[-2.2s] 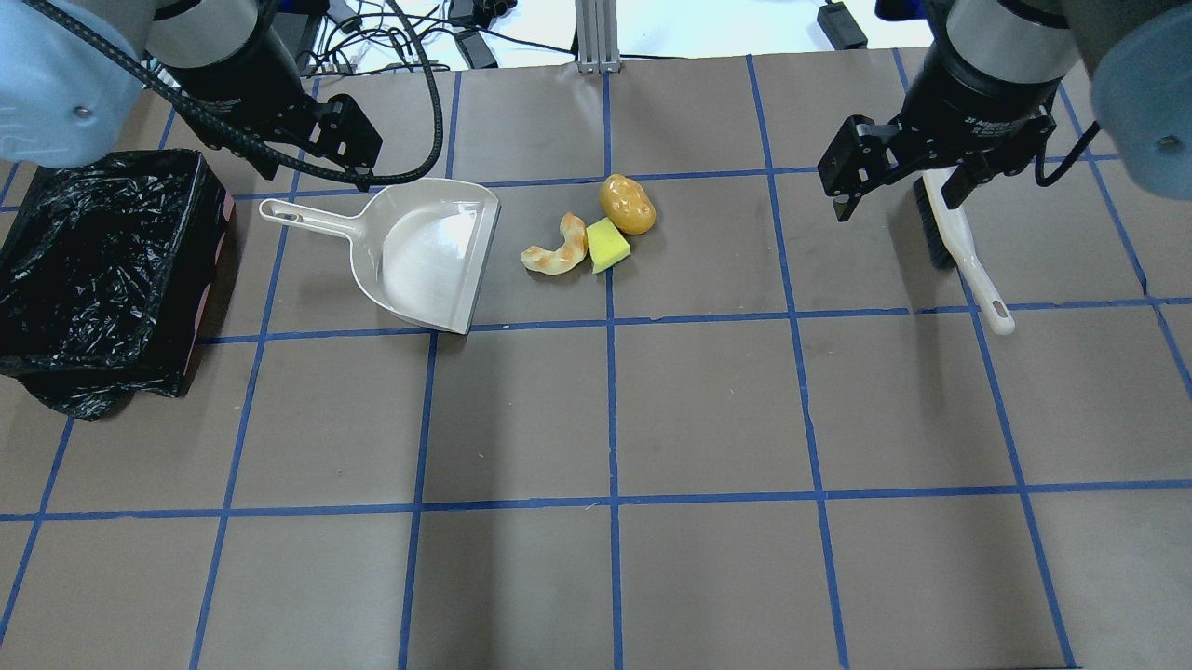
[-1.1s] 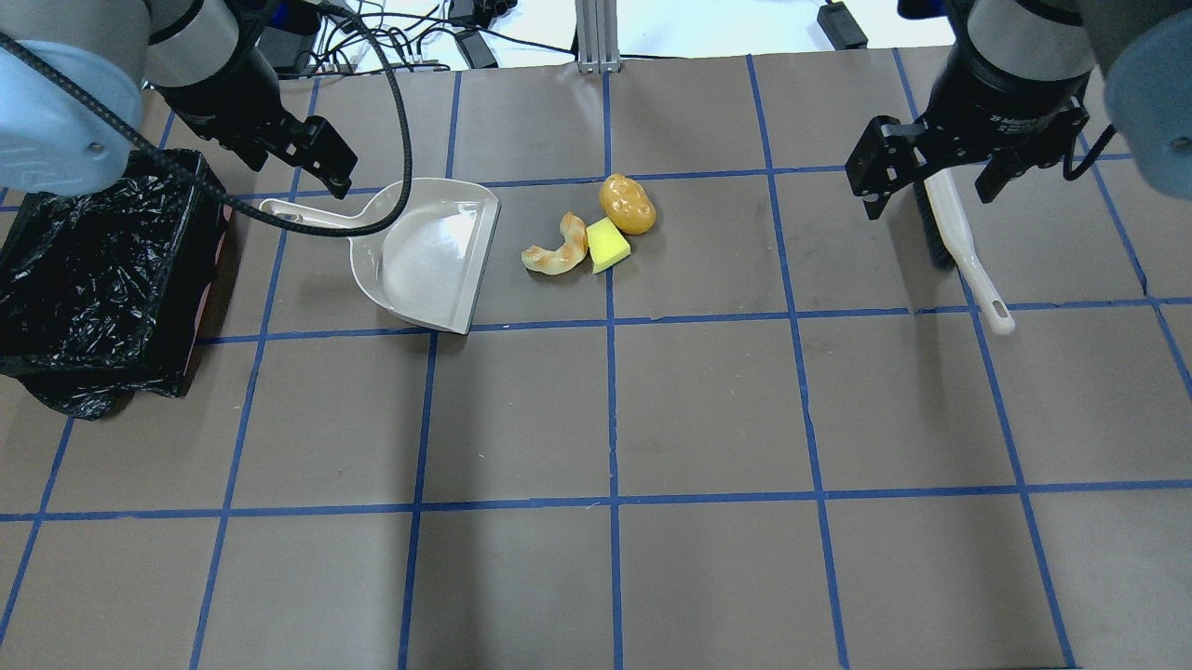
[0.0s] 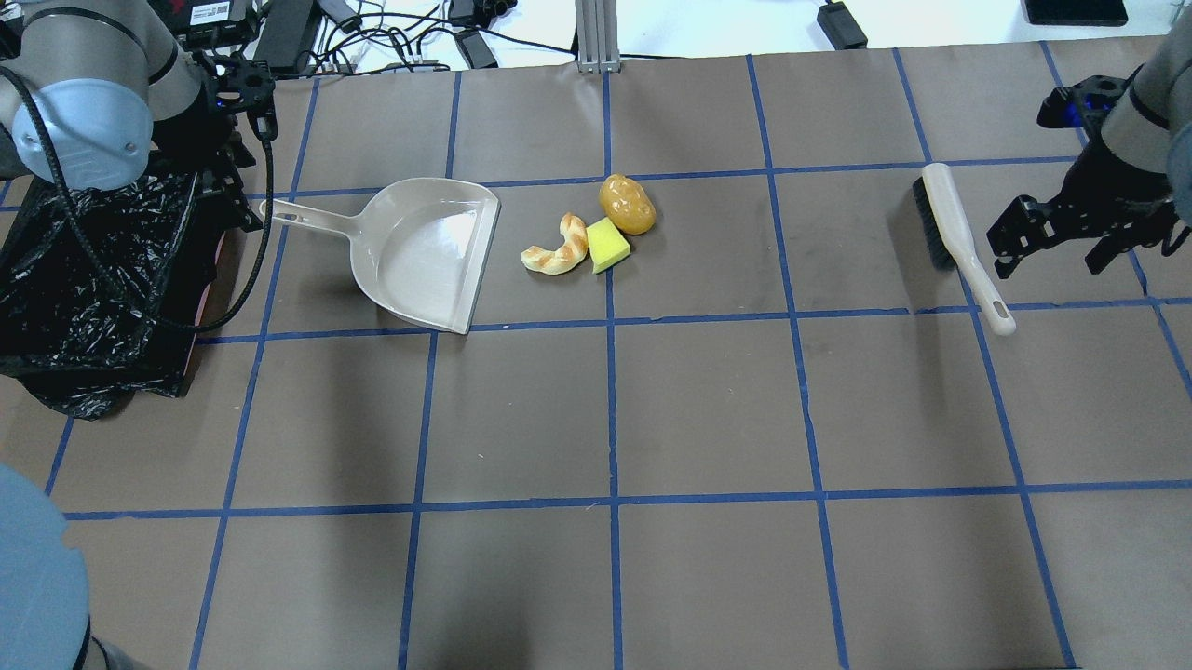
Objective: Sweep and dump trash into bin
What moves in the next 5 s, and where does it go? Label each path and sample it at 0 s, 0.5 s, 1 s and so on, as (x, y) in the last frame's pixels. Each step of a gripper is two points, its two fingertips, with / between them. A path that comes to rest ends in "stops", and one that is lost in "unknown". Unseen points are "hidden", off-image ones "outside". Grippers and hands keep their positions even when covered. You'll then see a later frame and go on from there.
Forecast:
white hand brush with black bristles: (957, 238) (957, 238) (957, 238) (957, 238) (955, 235) (948, 227) (942, 218) (898, 203) (816, 196) (741, 199) (697, 212)
robot's left gripper: (251, 169)/(258, 227) (274, 167)/(272, 224) (291, 161)/(284, 216) (312, 170)/(302, 222) (321, 181)/(310, 233) (319, 186)/(307, 236) (319, 194)/(307, 244) (318, 203)/(305, 251) (318, 212)/(307, 249) (317, 219)/(311, 240) (316, 218)/(311, 236)
robot's right gripper: (1002, 272)/(1086, 268) (986, 293)/(1059, 284) (969, 305)/(1036, 296) (963, 305)/(1022, 300) (968, 309)/(1012, 306) (978, 310)/(999, 308) (976, 301)/(996, 299) (917, 271)/(937, 269) (818, 266)/(839, 266) (735, 266)/(754, 267) (687, 282)/(707, 284)

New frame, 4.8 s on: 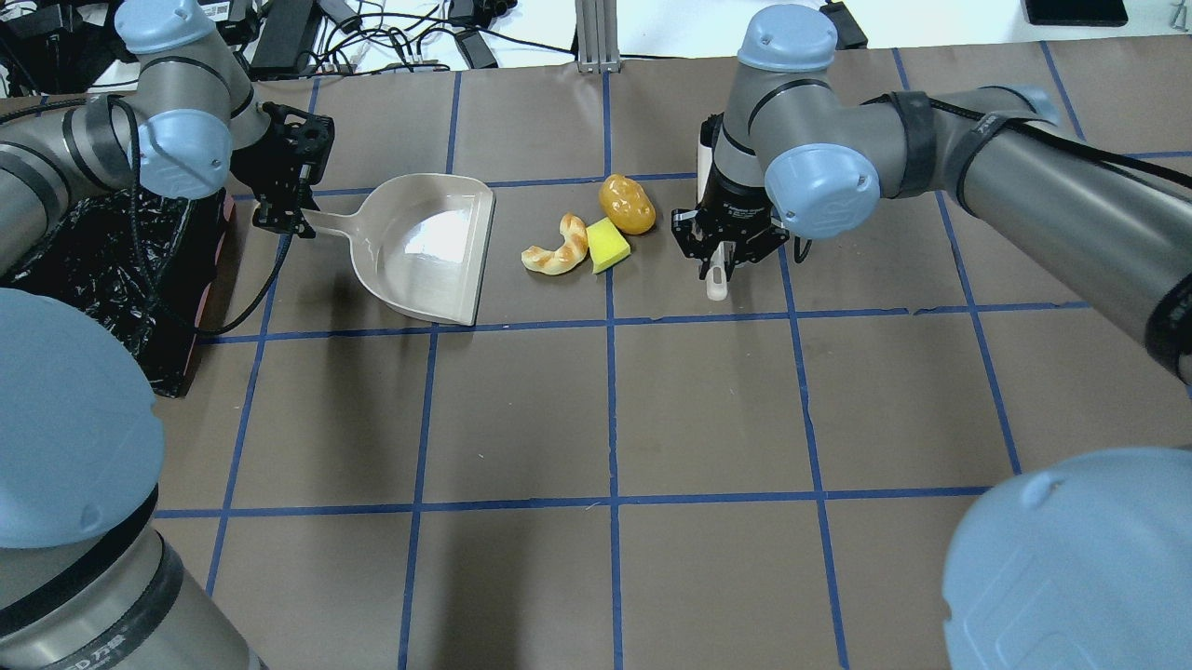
white hand brush with black bristles: (712, 207) (678, 218) (639, 229) (588, 236) (551, 242) (511, 250) (472, 263) (433, 279) (414, 269) (402, 256) (423, 228)
croissant: (557, 249) (557, 250) (554, 252) (531, 262) (502, 274) (450, 275) hidden hidden hidden hidden hidden
yellow sponge: (607, 244) (607, 243) (602, 238) (564, 233) hidden hidden hidden hidden hidden hidden hidden
golden-brown potato: (628, 205) (627, 203) (620, 195) hidden hidden hidden hidden (456, 194) hidden hidden hidden
robot's right gripper: (706, 274)/(725, 276) (669, 290)/(689, 293) (627, 304)/(647, 307) (574, 310)/(593, 313) (539, 318)/(558, 321) (499, 326)/(518, 329) (458, 332)/(478, 335) (414, 349)/(434, 353) (372, 356)/(393, 361) (375, 321)/(397, 328) (395, 304)/(418, 312)

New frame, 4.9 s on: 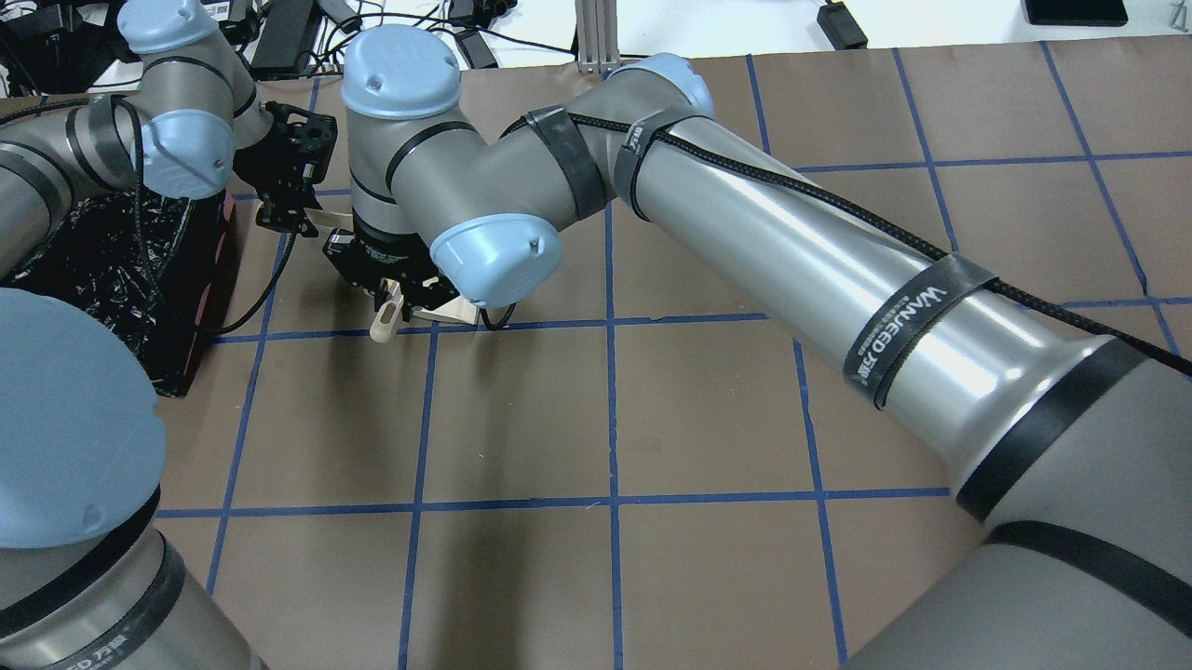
beige dustpan: (410, 244) (410, 237) (396, 225) (344, 213) (250, 203) (149, 213) (62, 251) (12, 292) (7, 298) stops
white hand brush with black bristles: (408, 238) (509, 181) (669, 138) (843, 110) (929, 122) (942, 158) (957, 184) (959, 200) (956, 209) (953, 218) (952, 224)
croissant: hidden (406, 263) (391, 254) (341, 244) (250, 238) (151, 248) (58, 284) (6, 313) hidden hidden hidden
yellow sponge: hidden (439, 225) (424, 214) (372, 201) (280, 190) (181, 197) (91, 238) (33, 280) (25, 291) (17, 303) (19, 310)
golden-brown potato: hidden (439, 197) (425, 185) (374, 169) (281, 155) (184, 161) (100, 199) (51, 239) (45, 251) (39, 262) (35, 268)
robot's left gripper: (319, 217)/(313, 235) (318, 211)/(313, 230) (302, 206)/(299, 225) (237, 200)/(234, 219) (122, 197)/(119, 218) (19, 212)/(15, 234) outside outside outside outside outside
robot's right gripper: (386, 308)/(409, 315) (501, 271)/(524, 276) (676, 207)/(700, 209) (874, 187)/(898, 185) (964, 196)/(989, 192) (968, 233)/(991, 229) (997, 258)/(1019, 256) (988, 273)/(1010, 271) (979, 282)/(1000, 280) (976, 291)/(997, 290) (978, 293)/(999, 291)

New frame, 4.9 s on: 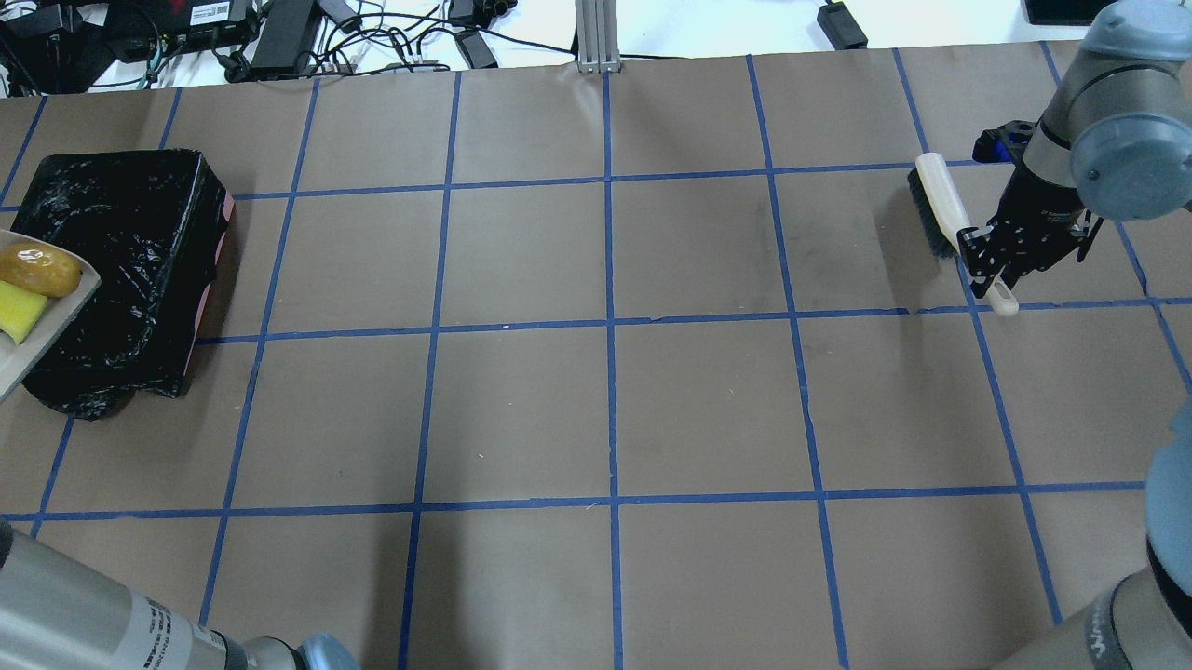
beige dustpan: (0, 305) (0, 296) (0, 287) (0, 273) (0, 271) (0, 259) (58, 216) (153, 178) (268, 170) (355, 195) (396, 221)
croissant: hidden hidden (32, 318) (68, 333) (54, 346) (50, 346) (50, 346) (50, 346) (50, 346) hidden hidden
yellow sponge: (13, 309) (46, 313) (79, 317) (114, 317) (99, 326) (97, 331) (97, 331) (97, 331) (97, 331) (97, 331) hidden
golden-brown potato: (35, 268) (33, 269) (30, 270) (51, 275) (134, 314) stops
robot's left gripper: outside outside outside outside outside outside outside (24, 136)/(14, 159) (166, 137)/(158, 158) (263, 172)/(255, 190) (305, 196)/(298, 214)
robot's right gripper: (977, 293)/(998, 292) (978, 293)/(999, 292) (976, 297)/(997, 295) (978, 297)/(1001, 295) (973, 296)/(1008, 294) (967, 279)/(1038, 274) (992, 238)/(1074, 231) (974, 203)/(1065, 191) (872, 199)/(964, 188) (799, 192)/(886, 187) (812, 218)/(901, 210)

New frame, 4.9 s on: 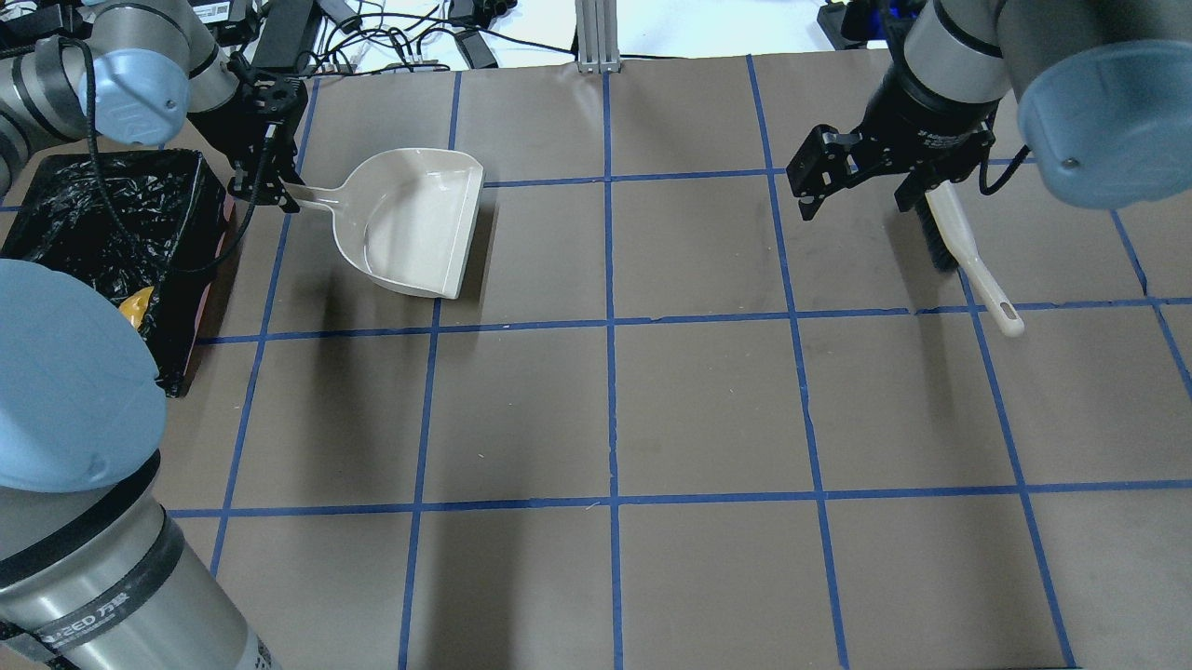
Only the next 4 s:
robot's left gripper: (301, 193)/(294, 211) (313, 206)/(307, 223) (316, 208)/(310, 227) (291, 156)/(279, 205) (252, 114)/(260, 165) (248, 115)/(303, 148) (250, 152)/(338, 157) (256, 170)/(346, 159) (252, 164)/(344, 152)
robot's right gripper: (806, 212)/(895, 205) (823, 225)/(914, 216) stops

